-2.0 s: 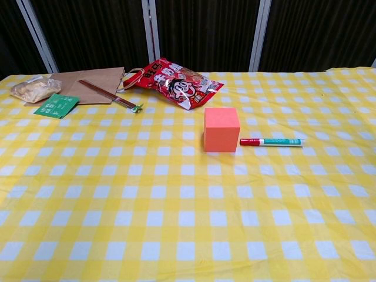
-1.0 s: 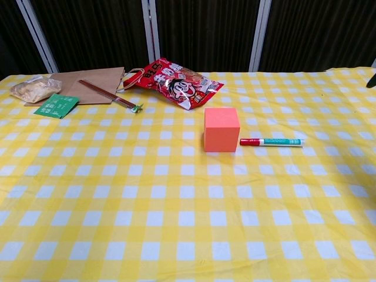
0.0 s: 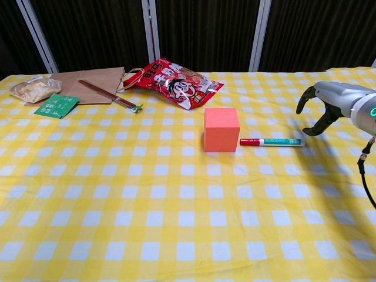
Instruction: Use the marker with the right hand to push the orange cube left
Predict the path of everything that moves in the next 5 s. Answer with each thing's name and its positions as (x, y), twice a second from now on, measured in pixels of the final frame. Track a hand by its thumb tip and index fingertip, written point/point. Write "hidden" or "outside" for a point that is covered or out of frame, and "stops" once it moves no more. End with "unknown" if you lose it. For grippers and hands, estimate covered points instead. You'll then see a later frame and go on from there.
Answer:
orange cube: (222, 129) (222, 129) (222, 129) (222, 129) (222, 129) (222, 129) (222, 129) (222, 129) (219, 129) (206, 129) (197, 128)
teal marker with red cap: (272, 142) (272, 142) (272, 142) (272, 142) (271, 142) (273, 129) (286, 117) (290, 116) (277, 127) (255, 133) (255, 130)
right robot hand: (303, 130)/(297, 113) (296, 142)/(291, 126) (295, 145)/(291, 129) (289, 149)/(287, 134) (284, 148)/(286, 140) (285, 136)/(288, 129) (298, 123)/(300, 116) (303, 123)/(305, 116) (290, 132)/(291, 125) (269, 137)/(270, 130) (269, 134)/(270, 127)

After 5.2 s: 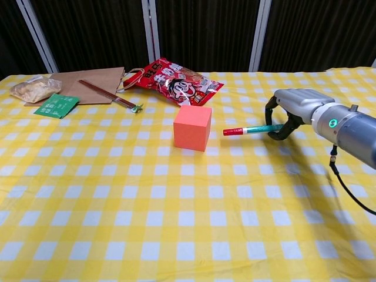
orange cube: (193, 128) (186, 128) (168, 128) (156, 127) (156, 127) (143, 127) (130, 127) stops
teal marker with red cap: (256, 129) (240, 129) (214, 131) (207, 132) (215, 131) (191, 133) (167, 136) (189, 130) (258, 120) (304, 129) (312, 145)
right robot hand: (269, 133)/(270, 126) (253, 133)/(254, 126) (229, 135)/(230, 128) (222, 136)/(223, 129) (229, 135)/(230, 128) (205, 137)/(207, 130) (183, 139)/(185, 132) (204, 133)/(206, 126) (271, 123)/(272, 116) (317, 132)/(318, 125) (340, 135)/(329, 114)

